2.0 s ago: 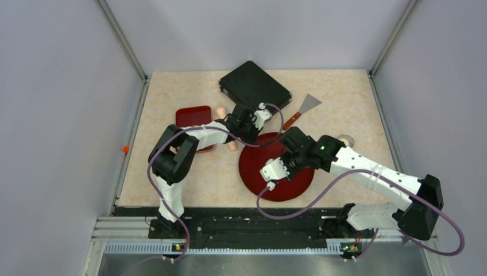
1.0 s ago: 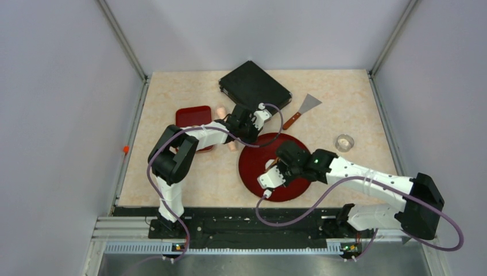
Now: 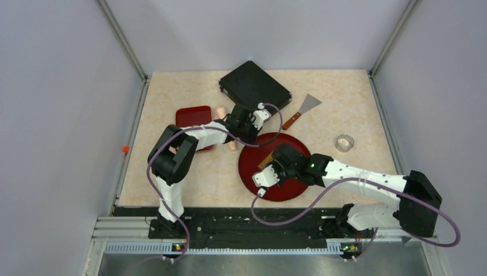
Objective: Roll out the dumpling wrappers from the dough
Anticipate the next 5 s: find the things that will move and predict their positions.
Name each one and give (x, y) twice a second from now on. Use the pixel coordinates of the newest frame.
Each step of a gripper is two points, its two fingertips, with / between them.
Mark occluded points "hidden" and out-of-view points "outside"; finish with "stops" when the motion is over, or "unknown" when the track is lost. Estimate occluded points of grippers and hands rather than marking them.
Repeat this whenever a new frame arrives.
wooden double-ended roller: (274, 165) (279, 168) (283, 172) (285, 175) hidden (272, 164) (273, 166) (274, 168) (276, 169) stops
robot's right gripper: (282, 164)/(280, 159) (288, 169)/(286, 165) (293, 174)/(290, 169) (295, 176)/(292, 171) (286, 170)/(284, 165) (281, 167)/(279, 162) (283, 169)/(280, 164) (284, 171)/(282, 166) (286, 172)/(284, 167) stops

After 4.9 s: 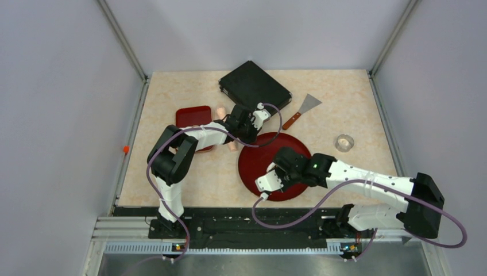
robot's right gripper: (288, 175)/(286, 170) (285, 173)/(283, 167) (281, 169)/(279, 164) (279, 168)/(277, 163) (275, 166)/(274, 160) (281, 171)/(279, 166) (283, 173)/(280, 168) (284, 174)/(281, 169) (285, 176)/(282, 171) (286, 177)/(284, 172) (288, 179)/(286, 174)

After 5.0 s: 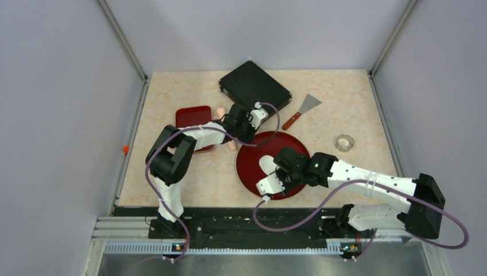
round red plate: (273, 165) (273, 165) (273, 165) (276, 156) stops
white dough: (269, 165) (269, 165) (269, 165) (276, 157) (277, 156) hidden hidden hidden hidden hidden (275, 156)
wooden double-ended roller: hidden hidden (282, 180) (278, 150) hidden hidden hidden hidden hidden hidden hidden
robot's right gripper: (288, 179)/(286, 174) (292, 182)/(289, 177) (297, 178)/(295, 172) (289, 153)/(289, 147) (291, 155)/(292, 149) (291, 161)/(292, 155) (292, 164)/(292, 158) (295, 171)/(294, 165) (286, 158)/(286, 152) (288, 158)/(288, 153) (289, 163)/(287, 158)

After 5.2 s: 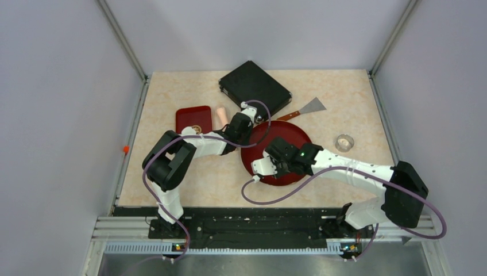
robot's right gripper: (290, 165)/(288, 159) (291, 168)/(290, 163) (294, 172)/(292, 166) (293, 157)/(292, 151) (290, 161)/(290, 156) (285, 156)/(284, 150) (286, 159)/(285, 154) (290, 166)/(288, 160) (290, 167)/(288, 161) (290, 168)/(289, 163) (295, 174)/(293, 169)

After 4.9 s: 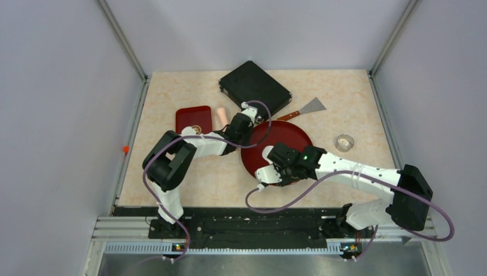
robot's right gripper: (295, 174)/(293, 168) (292, 164)/(291, 158) (290, 161)/(289, 155) (289, 161)/(288, 155) (288, 160)/(287, 154) (287, 159)/(286, 154) (286, 158)/(285, 152) (285, 156)/(284, 150) (286, 159)/(285, 154) (291, 165)/(289, 160) (296, 172)/(294, 166)

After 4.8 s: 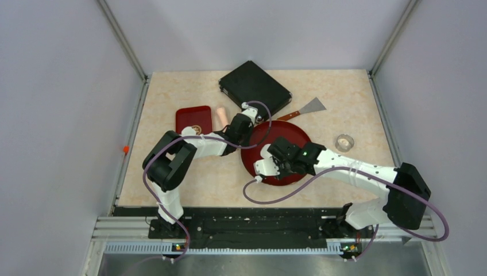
metal ring cutter: (345, 143) (345, 143) hidden (345, 143) (345, 143) (345, 143) hidden (345, 143) (343, 141) (312, 128) (282, 149)
robot's left gripper: (246, 136)/(246, 136) (246, 136)/(246, 136) (246, 136)/(246, 136) (242, 135)/(246, 136) (230, 127)/(249, 134) (232, 114)/(250, 127) (224, 117)/(239, 132) (217, 124)/(233, 137) (218, 128)/(234, 140) (221, 122)/(237, 134) (223, 125)/(240, 135)
robot's right gripper: (293, 167)/(291, 162) (297, 173)/(296, 167) (314, 135)/(316, 130) (323, 139)/(325, 135) (322, 145)/(325, 138) (320, 166)/(323, 155) (327, 126)/(339, 116) (350, 141)/(363, 135) (354, 141)/(354, 141) (315, 119)/(315, 119) (274, 143)/(274, 143)

